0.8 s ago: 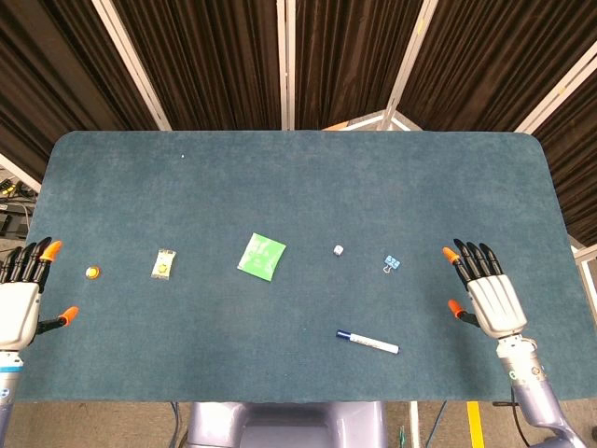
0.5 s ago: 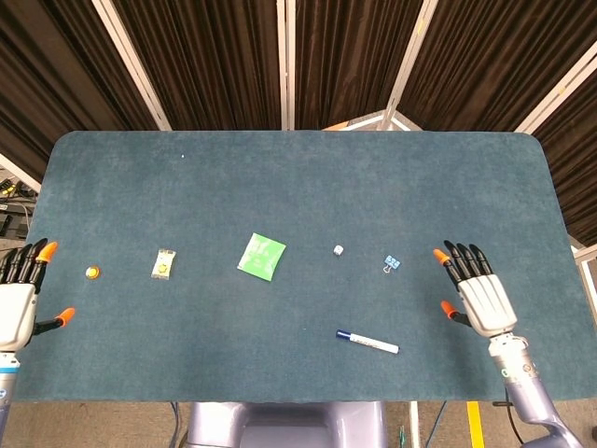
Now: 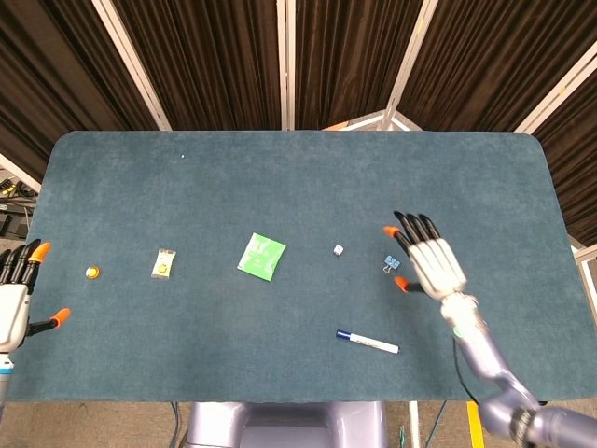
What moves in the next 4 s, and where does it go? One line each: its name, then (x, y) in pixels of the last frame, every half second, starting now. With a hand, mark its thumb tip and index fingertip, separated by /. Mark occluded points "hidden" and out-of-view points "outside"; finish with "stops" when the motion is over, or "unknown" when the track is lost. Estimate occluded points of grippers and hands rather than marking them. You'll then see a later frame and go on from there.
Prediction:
small white die: (339, 250) (339, 250) (339, 250) (339, 250) (339, 250) (335, 248) (347, 243) (334, 262) (303, 290)
left robot hand: (69, 310)/(49, 244) (67, 309)/(47, 243) (68, 310)/(49, 243) (69, 310)/(50, 243) (70, 310)/(51, 243) (70, 309)/(51, 243) (72, 310)/(53, 243) (75, 310)/(58, 244) (77, 310)/(62, 244)
right robot hand: (396, 278)/(384, 229) (351, 260)/(345, 220) (343, 261)/(340, 230) (340, 260)/(339, 238) (339, 257)/(338, 243) (336, 253)/(334, 242) (348, 248)/(346, 237) (370, 254)/(368, 234) (388, 264)/(384, 233)

